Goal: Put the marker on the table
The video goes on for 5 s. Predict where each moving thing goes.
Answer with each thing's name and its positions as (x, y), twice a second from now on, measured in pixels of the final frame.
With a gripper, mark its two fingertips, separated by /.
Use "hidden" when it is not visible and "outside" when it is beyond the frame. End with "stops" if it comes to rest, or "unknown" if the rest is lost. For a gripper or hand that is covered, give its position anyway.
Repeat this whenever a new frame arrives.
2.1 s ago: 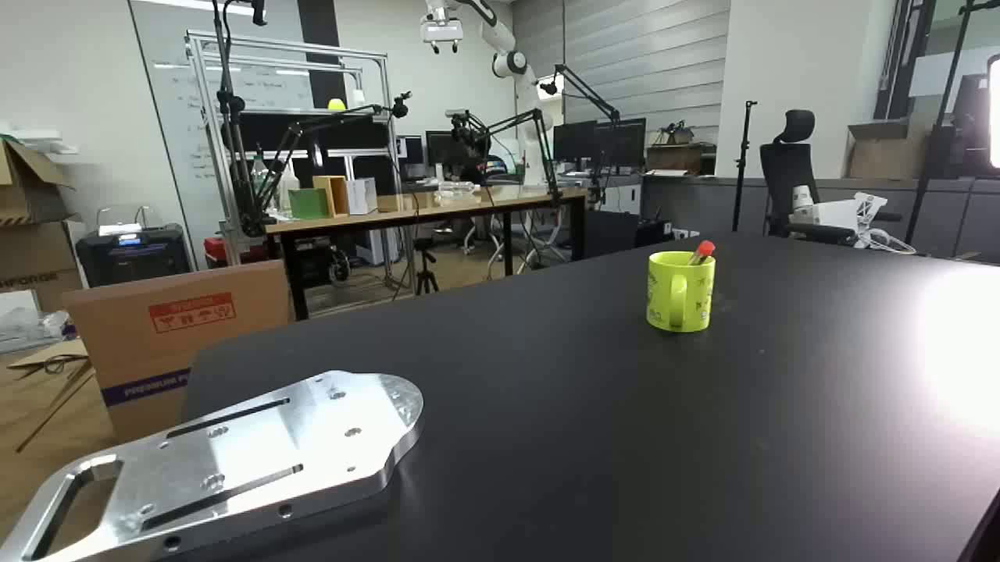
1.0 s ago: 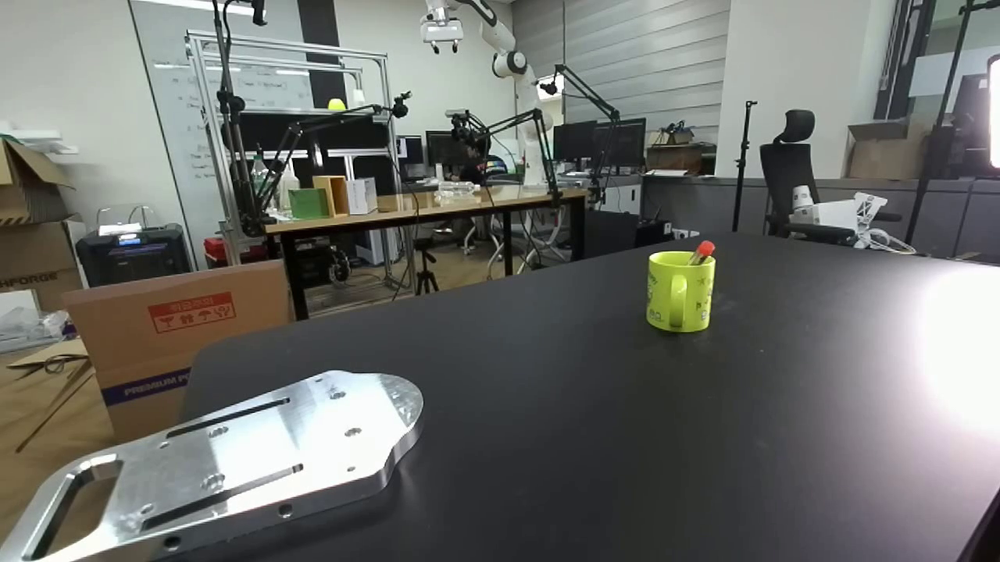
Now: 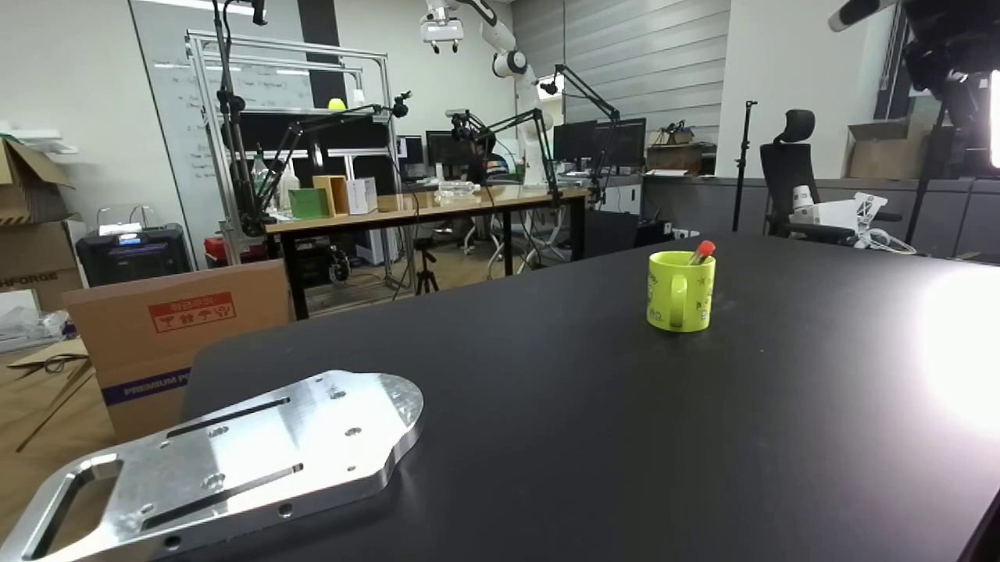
gripper: (965, 117)/outside (922, 137)/outside (918, 136)/outside (828, 125)/(900, 141) (744, 135)/(802, 159) (693, 156)/(745, 181) (681, 196)/(733, 219) (683, 202)/(736, 224) (678, 219)/(732, 242) (671, 227)/(727, 253) (680, 251)/(717, 269)

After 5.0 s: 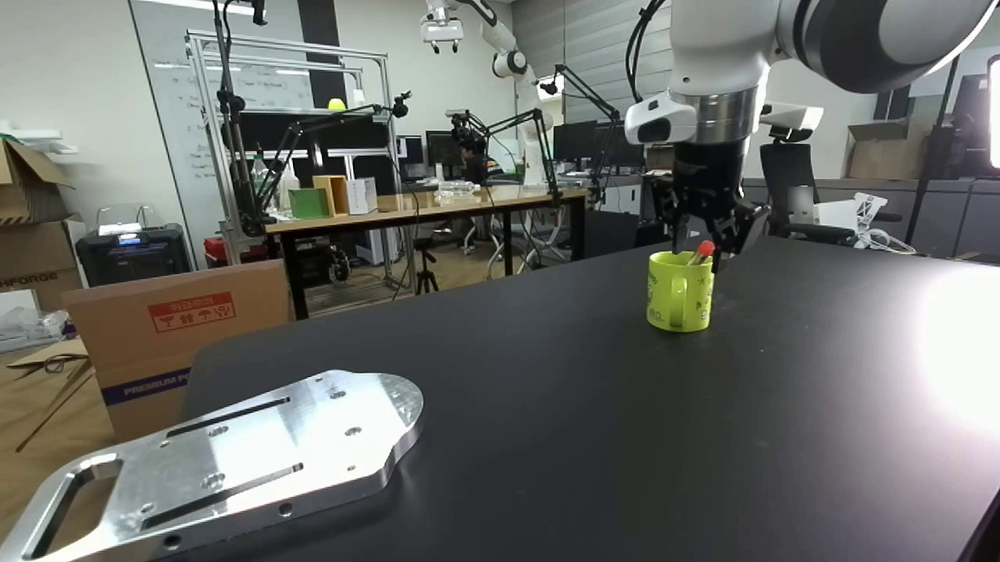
red and white marker: (686, 278) (681, 278) (680, 242) (724, 196) (810, 178) (882, 197) (900, 223) (898, 229) (898, 229) (901, 256) (893, 273)
gripper: (680, 251)/(717, 269) (686, 256)/(699, 262) (679, 229)/(692, 235) (716, 175)/(730, 180) (802, 156)/(817, 160) (890, 178)/(906, 182) (894, 216)/(909, 219) (891, 215)/(906, 219) (891, 215)/(906, 219) (894, 237)/(910, 241) (877, 270)/(891, 275)

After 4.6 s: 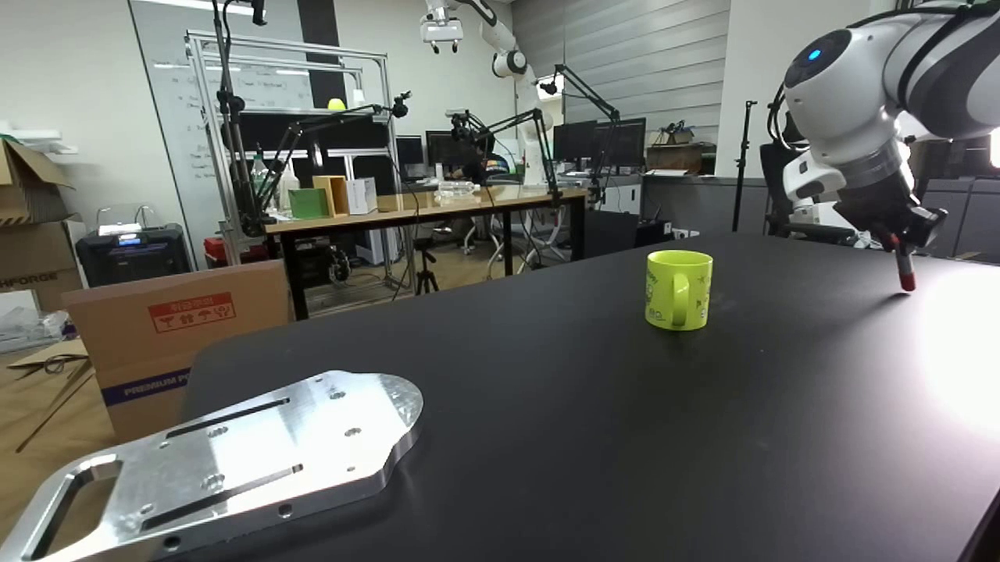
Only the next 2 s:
red and white marker: (902, 262) (891, 275) (883, 285) stops
gripper: (894, 247)/(909, 251) (874, 274)/(888, 278) (864, 277)/(877, 282) (851, 262)/(887, 275) (840, 221)/(892, 237)

